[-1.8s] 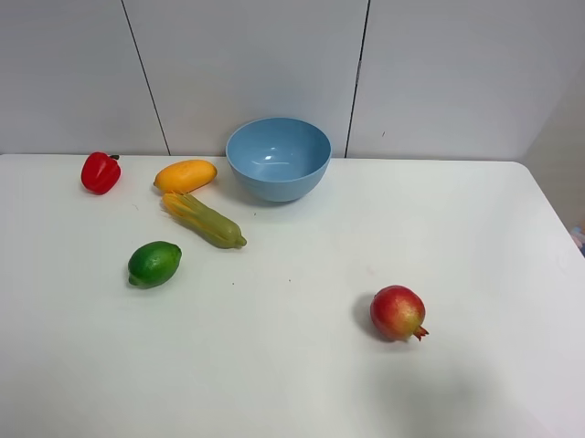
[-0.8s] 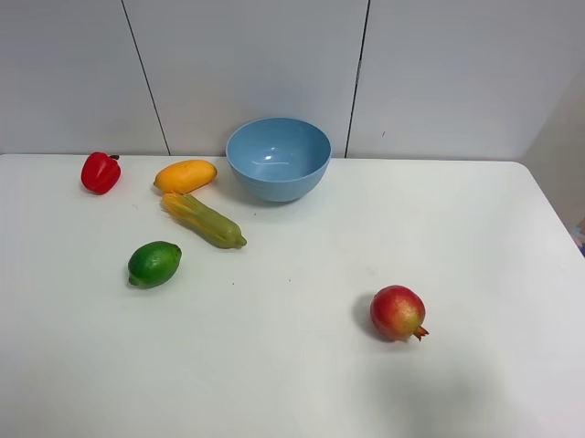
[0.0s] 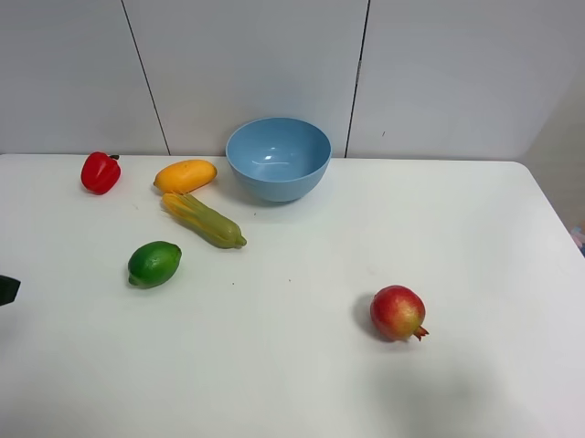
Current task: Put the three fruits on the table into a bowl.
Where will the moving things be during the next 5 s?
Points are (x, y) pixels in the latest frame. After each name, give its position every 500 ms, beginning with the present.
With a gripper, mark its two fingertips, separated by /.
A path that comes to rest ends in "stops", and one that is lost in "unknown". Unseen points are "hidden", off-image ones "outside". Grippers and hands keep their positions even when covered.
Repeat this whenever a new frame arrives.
green lime: (154, 265) (154, 265) (154, 265) (154, 265) (154, 264) (171, 191) (229, 128) (268, 133) (290, 148) (290, 160) (284, 162)
left gripper: (16, 297)/(20, 283) (109, 262)/(116, 248) (148, 269)/(137, 249) (172, 279)/(148, 252) (172, 286)/(149, 257) (191, 212)/(172, 187) (251, 151)/(232, 129) (289, 154)/(270, 134) (299, 164)/(271, 145) (292, 129)/(255, 102) (221, 81)/(175, 47)

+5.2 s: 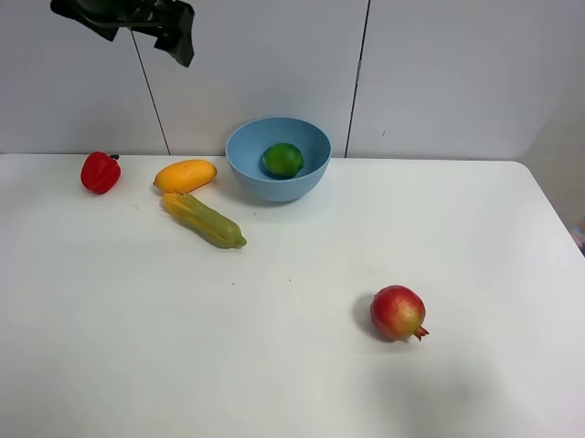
yellow-orange mango: (186, 176) (186, 176) (186, 176) (186, 176) (186, 176) (186, 176) (186, 171) (206, 95) (245, 102) (256, 133) (257, 160)
left gripper: (187, 67)/(139, 32) (187, 124)/(160, 106) (204, 162)/(178, 150) (199, 171)/(176, 157) (205, 185)/(184, 167) (198, 192)/(182, 172) (197, 187)/(182, 168) (224, 105)/(205, 83) (268, 113)/(250, 95) (280, 140)/(261, 122) (281, 158)/(260, 139)

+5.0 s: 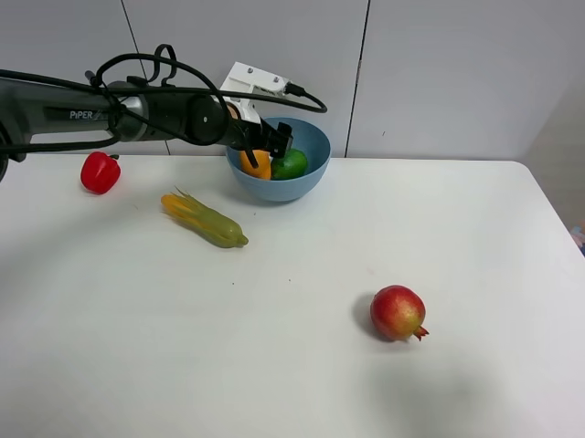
left gripper: (281, 158)/(260, 139) (304, 104)/(272, 82) (198, 78)/(158, 51) outside outside outside outside outside outside outside outside

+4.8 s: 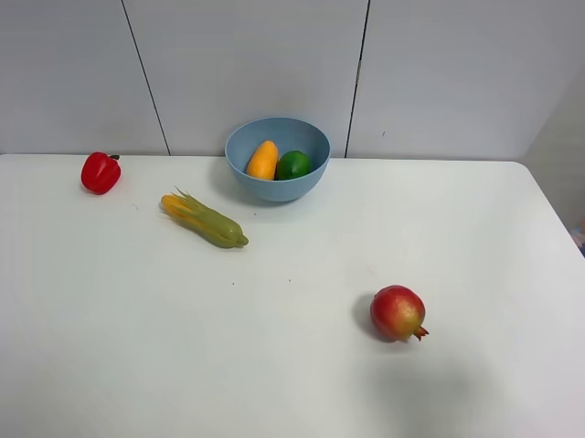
red pomegranate: (398, 313) (398, 313) (398, 313) (398, 313) (398, 313) (398, 313) (398, 313) (403, 308) (360, 195) (314, 133) (291, 158)
right gripper: outside (544, 285)/(538, 268) (505, 300)/(496, 285) (459, 313)/(464, 291) (416, 324)/(440, 293) (382, 338)/(420, 297) (377, 345)/(414, 302) (381, 337)/(417, 296) (337, 216)/(377, 187) (291, 137)/(338, 117) (274, 142)/(326, 124)

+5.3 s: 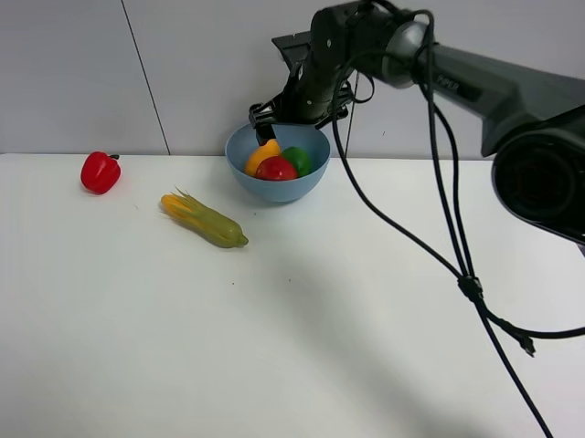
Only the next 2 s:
right gripper: (263, 145)/(318, 128) (321, 120)/(393, 101) (442, 117)/(535, 102) outside outside

